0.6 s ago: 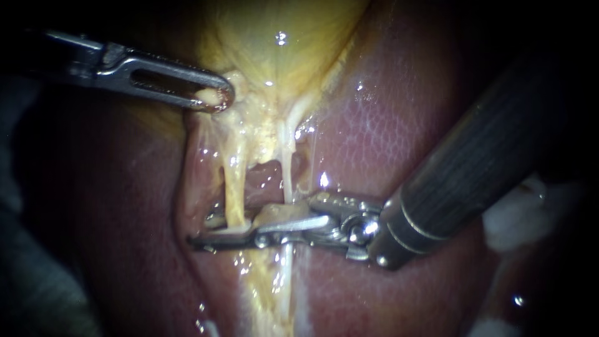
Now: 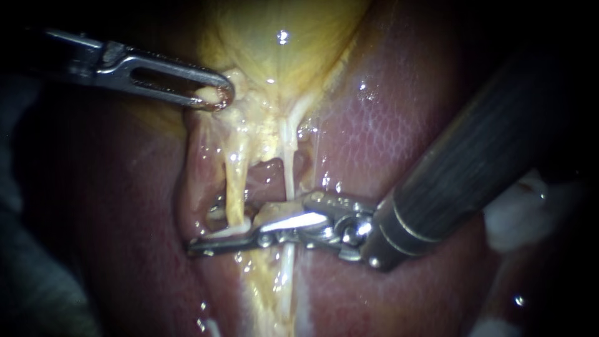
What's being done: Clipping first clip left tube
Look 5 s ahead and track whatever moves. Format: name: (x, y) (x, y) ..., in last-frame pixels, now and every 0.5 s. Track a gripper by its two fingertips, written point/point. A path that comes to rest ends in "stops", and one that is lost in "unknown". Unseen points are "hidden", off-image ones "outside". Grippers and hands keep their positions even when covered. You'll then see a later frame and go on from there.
white surgical clip: (227, 224) (238, 217) (251, 211) (267, 210) (266, 222) (255, 240) (246, 250) (262, 239) (290, 216) (299, 209) (317, 196)
yellowish tissue tube: (237, 215) (246, 214) (253, 213) (256, 213) (253, 215) (247, 220) (246, 223) (252, 220) (259, 215) stops
right gripper: (188, 249)/(209, 213) (200, 243)/(221, 205) (213, 238)/(235, 197) (228, 241)/(248, 195) (229, 256)/(238, 212) (221, 274)/(223, 230) (215, 284)/(216, 238) (231, 274)/(232, 228) (256, 250)/(261, 206) (264, 242)/(270, 197) (283, 229)/(288, 182)

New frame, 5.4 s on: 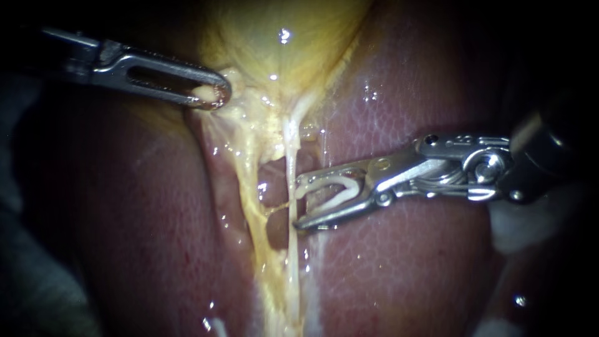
white surgical clip: (329, 192) (336, 197) (322, 212) (306, 218) (298, 219) (287, 222) (260, 236) (231, 248) (236, 258) stops
yellowish tissue tube: (256, 214) (256, 214) (256, 214) (256, 214) (255, 214) (254, 215) (251, 218) (242, 222) (243, 226) stops
right gripper: (295, 226)/(299, 178) (301, 231)/(303, 182) (285, 248)/(286, 198) (271, 252)/(273, 206) (263, 251)/(268, 206) (252, 253)/(258, 210) (226, 268)/(230, 223) (199, 278)/(202, 233) (204, 291)/(205, 245) (208, 296)/(207, 251) (199, 284)/(199, 265)

